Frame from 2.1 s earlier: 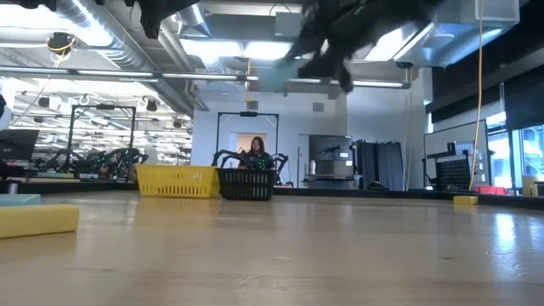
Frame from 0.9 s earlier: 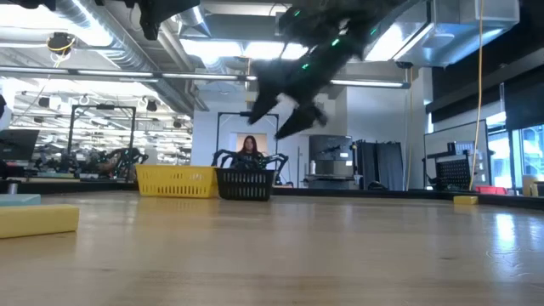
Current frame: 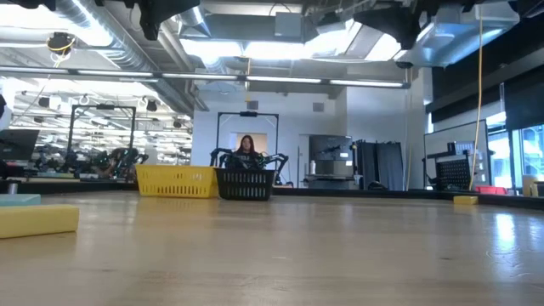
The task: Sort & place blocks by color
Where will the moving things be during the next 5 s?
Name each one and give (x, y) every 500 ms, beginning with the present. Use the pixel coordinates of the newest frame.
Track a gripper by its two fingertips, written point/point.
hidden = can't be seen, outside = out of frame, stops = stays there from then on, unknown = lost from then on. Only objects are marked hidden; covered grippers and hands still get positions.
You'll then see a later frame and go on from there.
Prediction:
long light blue block: (14, 202) (14, 202) (14, 202) (14, 202) (14, 202) (55, 203) (55, 203) (54, 203) (94, 159) (210, 16) (204, 23)
robot's left gripper: (200, 0)/outside (200, 1)/outside (154, 65)/(128, 36) (74, 156)/(1, 149) (47, 203)/outside (120, 197)/(76, 203) (89, 203)/(55, 206) (75, 213)/(39, 220) (124, 160)/(113, 158) (219, 11)/(220, 0) (211, 21)/(210, 7)
robot's right gripper: outside/(353, 19) outside/(353, 17) outside/(353, 21) outside/(353, 24) outside/(354, 26) stops

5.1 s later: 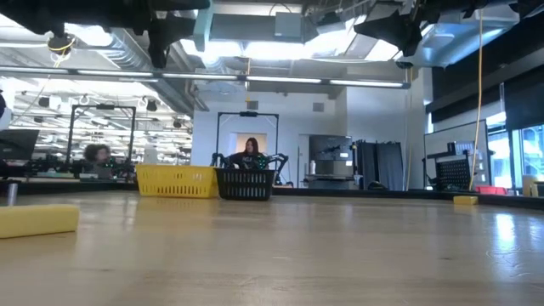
long light blue block: (203, 24) (208, 42) (232, 131) (248, 167) hidden hidden hidden hidden hidden hidden hidden
robot's left gripper: (211, 21)/(210, 6) (212, 25)/(212, 11) (240, 124)/(246, 119) (250, 162)/(257, 160) (244, 161)/(260, 152) (246, 46)/(252, 20) (210, 10)/outside (210, 9)/outside (210, 11)/outside (210, 11)/outside (210, 6)/outside
robot's right gripper: outside/(354, 29) outside/(354, 29) outside/(354, 30) outside/(355, 31) outside/(354, 31) outside/(354, 30) outside/(354, 29) outside/(355, 32) (528, 13)/outside outside outside

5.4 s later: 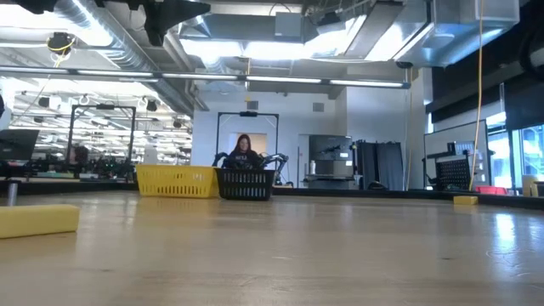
red block: hidden hidden hidden hidden hidden (307, 31) (300, 20) (292, 21) (280, 48) (242, 93) (204, 139)
robot's left gripper: (210, 6)/outside (210, 4)/outside (210, 3)/outside (210, 3)/outside (210, 5)/outside outside outside outside outside outside outside
robot's right gripper: outside outside outside outside outside (321, 41)/(325, 63) outside/(291, 17) outside/(291, 16) (269, 40)/(271, 57) (199, 91)/(207, 101) (199, 126)/(208, 134)

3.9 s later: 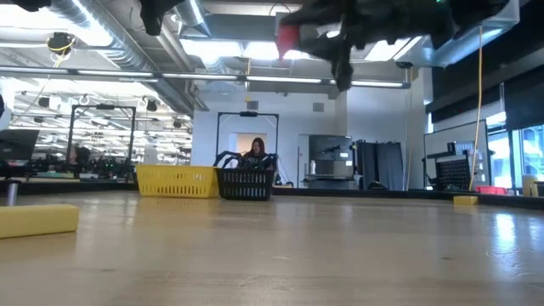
red block: (287, 39) (249, 84) (212, 130) hidden hidden hidden hidden hidden hidden hidden hidden
robot's right gripper: (282, 26)/(284, 45) (204, 82)/(211, 93) (197, 125)/(206, 133) (196, 122)/(215, 138) (223, 103)/(237, 118) (325, 41)/(328, 72) outside/(343, 10) outside/(344, 11) outside/(344, 27) (426, 149)/(457, 149) (446, 179)/(479, 181)

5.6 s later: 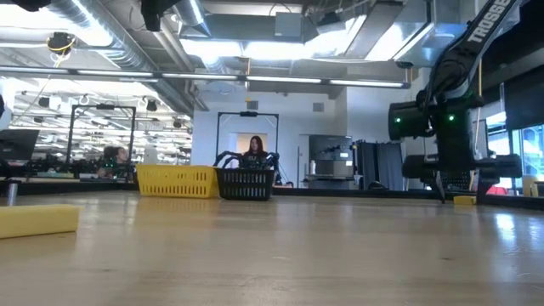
yellow block: (465, 201) (458, 200) (388, 156) (332, 45) hidden (326, 3) (316, 0) hidden hidden hidden hidden
robot's left gripper: outside outside outside outside outside outside (279, 2)/outside outside outside outside outside
robot's right gripper: (444, 200)/(477, 202) (451, 204)/(467, 205) (384, 157)/(395, 159) (343, 43)/(343, 59) outside outside outside/(315, 1) outside outside outside/(336, 16) outside/(356, 7)

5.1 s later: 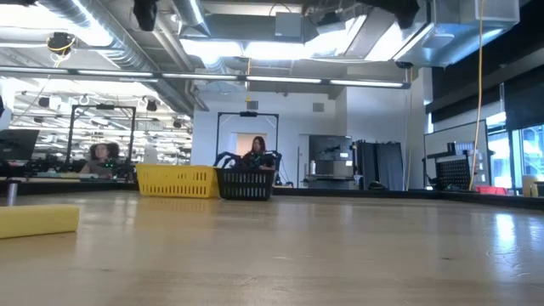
robot's left gripper: outside outside (130, 4)/outside outside outside outside outside outside outside/(18, 127) (25, 186)/(47, 188) outside/(18, 232)
robot's right gripper: outside outside outside outside/(355, 8) outside/(356, 10) outside/(356, 10) outside/(357, 13) (371, 3)/(366, 36) stops

